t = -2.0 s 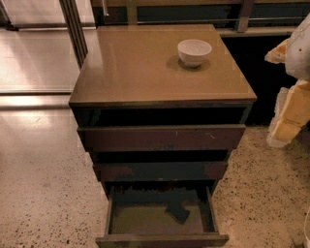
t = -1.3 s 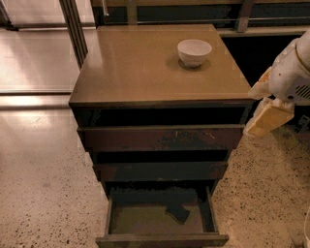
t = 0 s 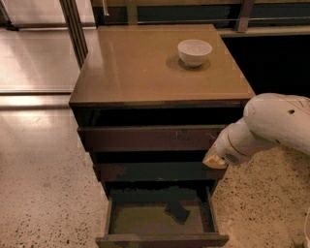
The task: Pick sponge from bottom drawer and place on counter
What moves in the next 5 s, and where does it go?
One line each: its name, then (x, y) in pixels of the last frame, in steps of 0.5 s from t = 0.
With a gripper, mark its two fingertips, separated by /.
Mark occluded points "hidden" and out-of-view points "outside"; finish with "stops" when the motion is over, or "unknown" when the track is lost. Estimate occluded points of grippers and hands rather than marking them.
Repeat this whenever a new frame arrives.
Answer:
robot gripper: (210, 150)/(204, 162) (212, 175)/(208, 185) (214, 200)/(211, 208) (213, 204)/(208, 213) (210, 206)/(206, 215) (201, 203)/(196, 209) (198, 202)/(193, 208) (198, 203)/(193, 210) (196, 206)/(192, 213) (195, 209)/(191, 216) (191, 210)/(188, 217)

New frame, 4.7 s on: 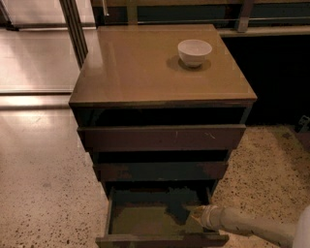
robot gripper: (195, 210)/(191, 217) (190, 210)/(186, 217) (186, 209)/(181, 220) (183, 207)/(175, 224) (183, 203)/(172, 226) (182, 203)/(172, 224) (181, 204)/(172, 221) (181, 205)/(174, 221) (181, 206)/(175, 223) (180, 201)/(176, 219) (179, 200)/(176, 219)

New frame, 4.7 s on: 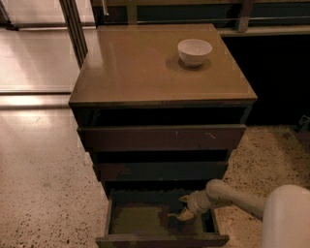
green and yellow sponge: (180, 208) (179, 209) (178, 211) (178, 205) (177, 198) (176, 194) (176, 189) (177, 178) (177, 170) (176, 166) (172, 150)
robot gripper: (179, 199)/(176, 217) (178, 201)/(176, 219) (177, 202)/(176, 221) (176, 195)/(176, 214) (175, 187)/(176, 207) (175, 182)/(176, 203) (175, 177)/(177, 200) (176, 164)/(178, 189) (176, 155)/(178, 182) (175, 151)/(177, 178) (170, 135)/(172, 162)

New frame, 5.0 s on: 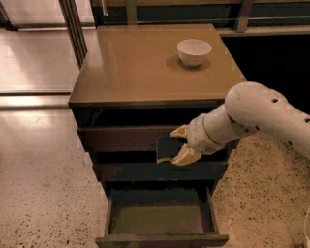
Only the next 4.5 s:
green and yellow sponge: (172, 150) (171, 128) (171, 112) (171, 100) (170, 89) (168, 78) (166, 75) (165, 76) stops
robot gripper: (170, 135)/(172, 162) (170, 112)/(171, 141) (171, 97)/(170, 125) (173, 85)/(169, 112) (173, 75)/(168, 100) (172, 66)/(166, 88) (172, 64)/(164, 85) (171, 65)/(163, 86) (171, 65)/(163, 86) (171, 66)/(162, 88)

